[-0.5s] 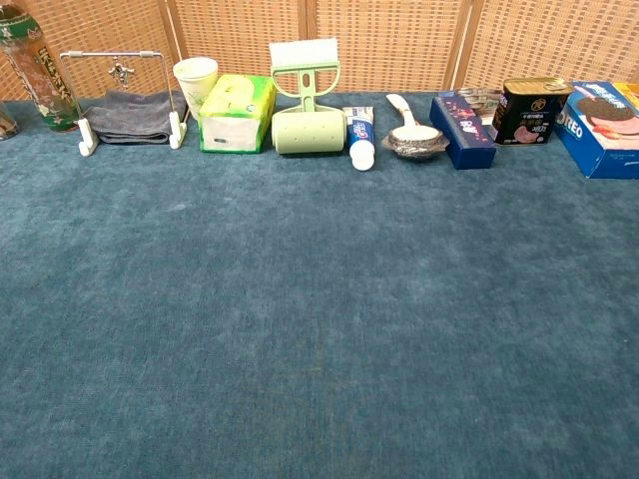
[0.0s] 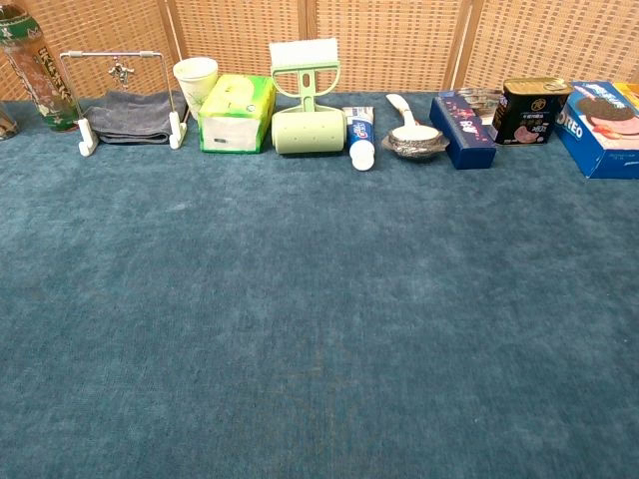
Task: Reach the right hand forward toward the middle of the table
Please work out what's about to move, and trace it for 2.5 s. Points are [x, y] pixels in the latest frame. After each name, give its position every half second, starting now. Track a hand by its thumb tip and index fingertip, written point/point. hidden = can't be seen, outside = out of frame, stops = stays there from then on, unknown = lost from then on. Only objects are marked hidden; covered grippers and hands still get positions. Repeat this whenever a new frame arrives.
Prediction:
right robot hand: outside outside outside [616, 157]/[546, 151] [530, 152]/[444, 153] [460, 147]/[368, 152]

